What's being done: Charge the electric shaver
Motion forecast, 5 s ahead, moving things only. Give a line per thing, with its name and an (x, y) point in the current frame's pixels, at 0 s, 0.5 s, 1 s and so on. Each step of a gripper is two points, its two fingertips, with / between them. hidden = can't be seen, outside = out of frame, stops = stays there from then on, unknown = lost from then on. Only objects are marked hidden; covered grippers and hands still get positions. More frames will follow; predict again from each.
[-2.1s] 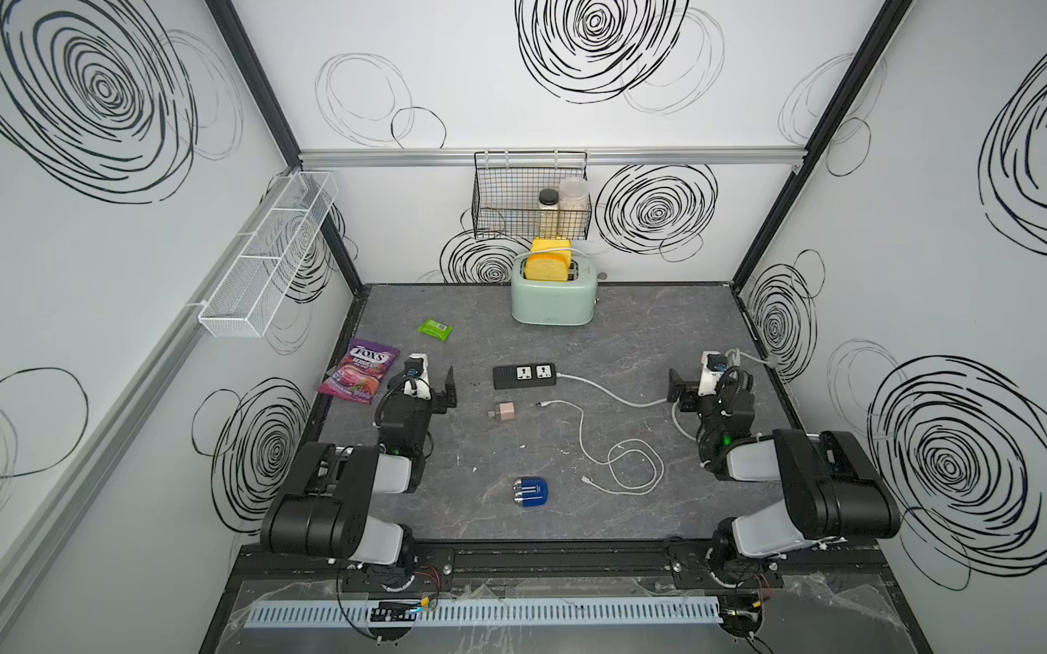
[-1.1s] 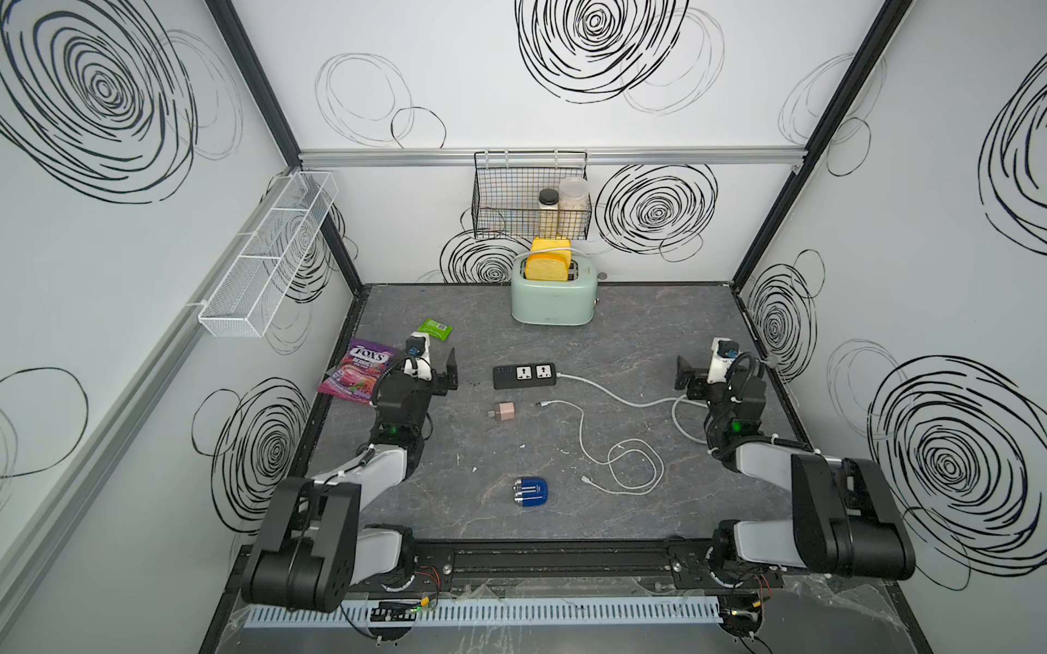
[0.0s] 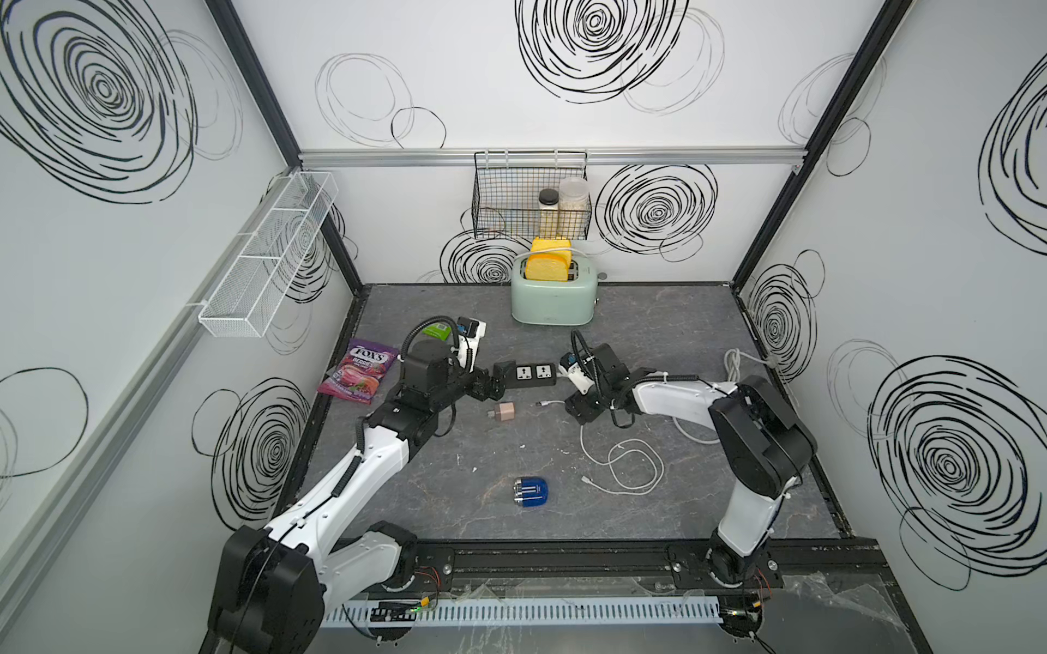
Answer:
robot's left gripper: (478, 350)/(513, 364) (480, 353)/(514, 367) (501, 369)/(529, 381) (532, 370)/(550, 379) (547, 373)/(557, 379) (551, 372)/(555, 374) (554, 368)/(555, 368) (552, 377)/(553, 377) stops
robot's right gripper: (568, 410)/(587, 394) (574, 412)/(575, 410) (582, 375)/(583, 374) (587, 376)/(588, 374) (583, 376)/(584, 375) (583, 377)/(584, 376) (572, 385)/(582, 366) (562, 384)/(566, 371) stops

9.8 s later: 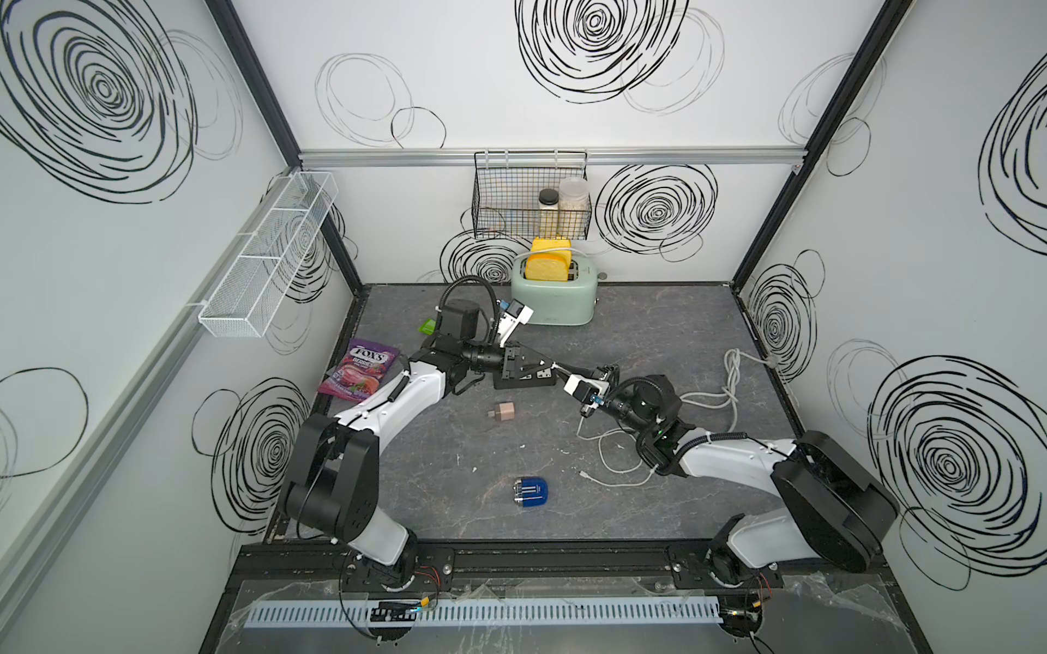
robot's left gripper: (550, 363)/(551, 363) (550, 362)/(551, 363) (550, 361)/(551, 361) (550, 361)/(551, 362) (550, 361)/(551, 362) (549, 360)/(550, 361) (493, 337)/(519, 357) (498, 384)/(510, 420) (501, 395)/(507, 419) (506, 405)/(508, 418) (525, 387)/(531, 397)
robot's right gripper: (555, 371)/(558, 364) (552, 368)/(555, 363) (552, 367)/(555, 361) (552, 367)/(555, 361) (552, 366)/(555, 361) (555, 363)/(556, 362) (574, 357)/(575, 355) (602, 353)/(603, 352) stops

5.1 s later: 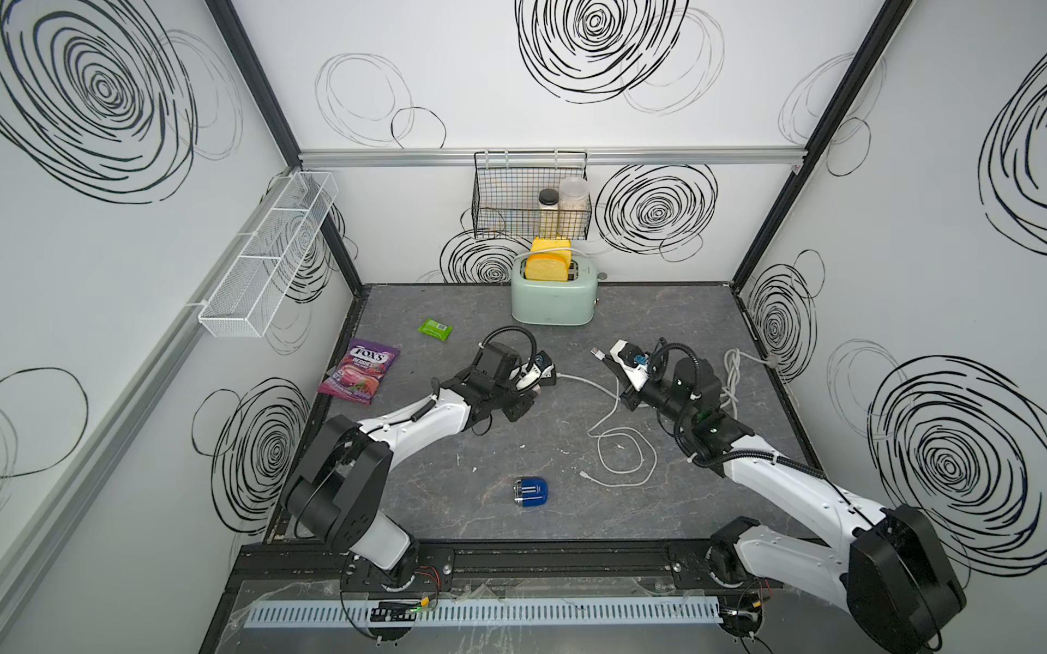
pink charger plug: hidden hidden (517, 409) (520, 409) (524, 409) (530, 404) (539, 397) (547, 391) (550, 398) stops
robot's left gripper: (528, 387)/(535, 396) (514, 406)/(523, 413) (502, 415)/(525, 427) (508, 417)/(524, 425) (515, 415)/(528, 422) (518, 414)/(527, 419) (542, 380)/(546, 391) (544, 390)/(545, 403) (549, 396)/(549, 408) stops
robot's right gripper: (604, 360)/(605, 358) (604, 360)/(605, 359) (603, 360)/(604, 359) (602, 361)/(603, 360) (598, 364)/(599, 363) (589, 374)/(590, 373) (584, 372)/(584, 371) (582, 392)/(582, 391) (576, 404)/(576, 403) stops

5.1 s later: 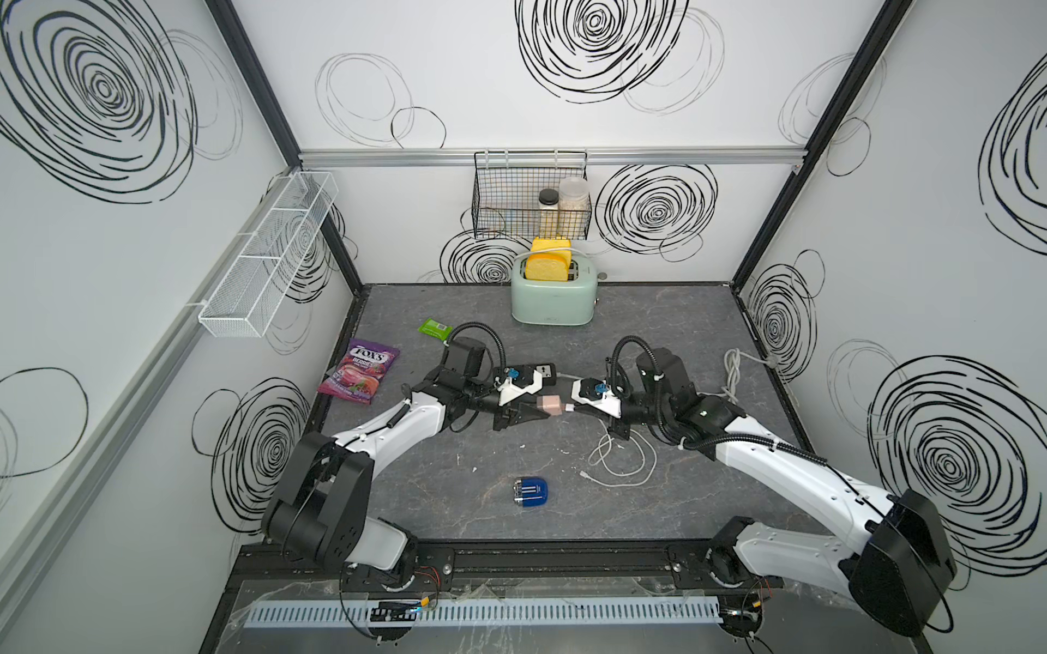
pink charger plug: (551, 404) (550, 404) (550, 407) (551, 410) (552, 397) (547, 360) stops
robot's left gripper: (550, 403)/(549, 416) (549, 403)/(549, 415) (549, 406)/(549, 418) (551, 409)/(550, 422) (552, 397)/(552, 410) (542, 362)/(546, 372) (546, 363)/(550, 373) (547, 364)/(551, 374) (547, 367)/(551, 377) (537, 356)/(552, 390) (485, 360)/(514, 387)
robot's right gripper: (574, 410)/(574, 409) (573, 414)/(573, 412) (572, 416)/(572, 415) (569, 418)/(570, 416) (569, 413)/(573, 390) (563, 382)/(578, 360) (553, 364)/(564, 368) (545, 362)/(552, 368) (544, 361)/(550, 366) (543, 362)/(549, 365) (547, 360)/(560, 361)

